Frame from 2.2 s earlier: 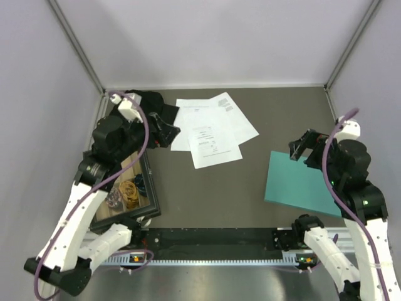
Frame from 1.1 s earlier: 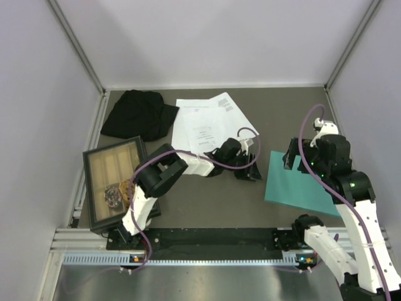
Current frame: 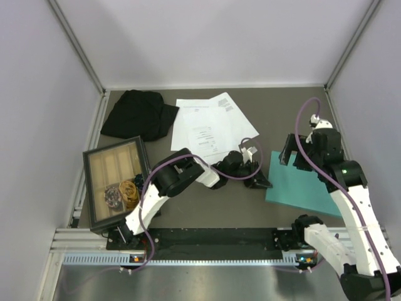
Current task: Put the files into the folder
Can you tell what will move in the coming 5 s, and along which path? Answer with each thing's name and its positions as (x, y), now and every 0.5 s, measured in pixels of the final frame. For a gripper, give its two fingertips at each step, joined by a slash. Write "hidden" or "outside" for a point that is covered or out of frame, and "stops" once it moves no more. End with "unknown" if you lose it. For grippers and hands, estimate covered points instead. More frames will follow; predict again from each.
teal folder with metal clip: (304, 184) (298, 171) (292, 168) (291, 171) (290, 173) (286, 167) (269, 163) (252, 170) (239, 180) (230, 178) (238, 173)
white printed sheet: (212, 137) (212, 137) (212, 137) (212, 137) (212, 137) (212, 137) (212, 137) (212, 137) (211, 136) (205, 129) (204, 128)
robot's left gripper: (271, 186)/(272, 186) (266, 179)/(266, 179) (257, 177)/(257, 177) (257, 180)/(257, 180) (255, 184)/(255, 184) (248, 182)/(254, 186) (221, 166)/(234, 169) (219, 160)/(233, 164) (204, 143)/(222, 150) (230, 116)/(237, 137) (234, 136)/(234, 136)
robot's right gripper: (282, 156)/(306, 160) (286, 157)/(310, 165) (272, 141)/(296, 150) (261, 141)/(282, 148) (260, 150)/(278, 154) (264, 152)/(264, 152) (271, 155)/(271, 155) (281, 153)/(281, 153) (270, 150)/(270, 150) (252, 148)/(252, 148) (258, 142)/(259, 141)

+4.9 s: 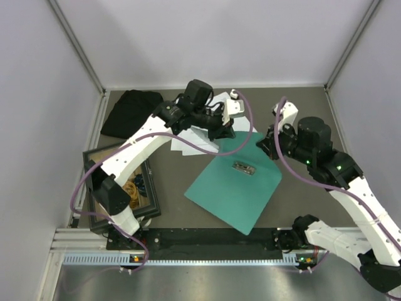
teal folder with metal clip: (234, 174) (261, 165) (284, 162) (289, 172) (290, 182) (297, 186) (297, 185) (263, 176) (245, 183) (238, 184) (238, 185)
robot's left gripper: (234, 136)/(234, 136) (236, 119)/(236, 119) (250, 128)/(250, 128) (242, 150)/(242, 150) (235, 160)/(242, 158) (241, 174)/(246, 172) (244, 172)/(244, 172) (213, 169)/(213, 169) (190, 181)/(190, 181) (167, 177)/(185, 175) (218, 171)/(220, 171)
robot's right gripper: (258, 142)/(259, 141) (283, 126)/(311, 129) (275, 145)/(301, 148) (279, 155)/(300, 164) (283, 162)/(303, 173) (279, 165)/(299, 174) (277, 161)/(298, 170) (270, 159)/(290, 165) (256, 153)/(276, 159) (255, 154)/(274, 160) (248, 185)/(255, 186)

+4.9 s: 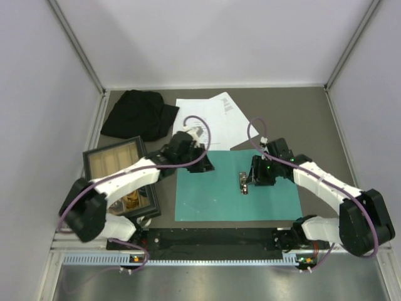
robot's left gripper: (211, 169)/(213, 168) (234, 170)/(239, 170) (243, 172)/(244, 172) (239, 170)/(244, 170) (239, 169)/(242, 169) (238, 171)/(240, 171) (239, 172)/(239, 172) (240, 172)/(240, 172) (240, 172)/(240, 172) (236, 173)/(242, 173) (226, 183)/(226, 183)
robot's right gripper: (246, 182)/(254, 183) (250, 188)/(256, 190) (251, 187)/(256, 188) (252, 191)/(257, 192) (250, 191)/(255, 193) (249, 192)/(254, 193) (246, 193)/(249, 193) (244, 192)/(246, 193) (243, 193)/(244, 193) (243, 193)/(243, 193) (239, 189)/(239, 189)

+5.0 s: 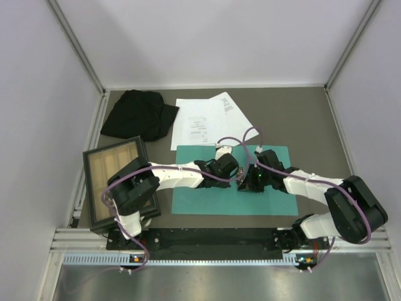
teal folder with metal clip: (234, 180) (231, 178) (229, 178) (229, 178) (228, 179) (228, 179) (227, 178) (226, 176) (226, 177) (226, 181) (220, 177)
robot's right gripper: (240, 189)/(240, 189) (237, 186)/(237, 186) (237, 184)/(237, 184) (235, 186)/(237, 186) (235, 184)/(237, 185) (236, 181)/(237, 181) (235, 182)/(235, 182) (235, 182)/(235, 182) (232, 179)/(233, 180) (232, 187)/(232, 187) (226, 184)/(226, 184)

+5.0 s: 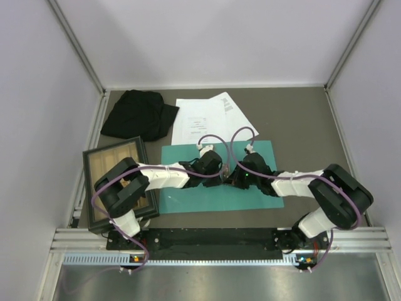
robot's left gripper: (221, 182)/(221, 182) (220, 183)/(220, 183) (218, 178)/(218, 178) (221, 177)/(221, 177) (218, 172)/(218, 172) (218, 173)/(223, 172) (224, 171)/(226, 171) (223, 169)/(226, 169) (223, 165)/(225, 164) (226, 165)/(226, 165) (226, 165)/(226, 165)
robot's right gripper: (226, 183)/(226, 183) (228, 185)/(228, 185) (226, 182)/(226, 182) (232, 188)/(232, 188) (227, 186)/(227, 186) (226, 185)/(226, 185) (228, 185)/(228, 185) (228, 188)/(228, 188) (227, 188)/(227, 188) (231, 190)/(231, 190) (230, 190)/(232, 191)

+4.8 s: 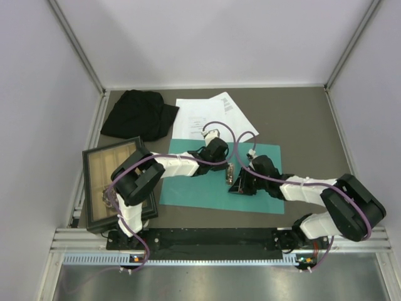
teal folder with metal clip: (223, 176) (223, 176) (223, 176) (222, 177) (221, 178) (220, 181) (220, 182) stops
robot's left gripper: (226, 165)/(226, 165) (226, 166)/(226, 166) (226, 166)/(226, 166) (226, 166)/(226, 166) (224, 167)/(224, 167) (220, 171)/(220, 171) (220, 171)/(220, 171) (219, 174)/(222, 174) (206, 158)/(218, 158) (185, 164)/(198, 165) (188, 175)/(201, 176)
robot's right gripper: (230, 190)/(232, 191) (227, 185)/(230, 186) (227, 183)/(228, 183) (228, 183)/(228, 183) (225, 186)/(225, 186) (227, 188)/(227, 188) (228, 187)/(228, 187) (234, 183)/(234, 183) (220, 179)/(235, 181) (198, 180)/(216, 181) (194, 158)/(211, 158)

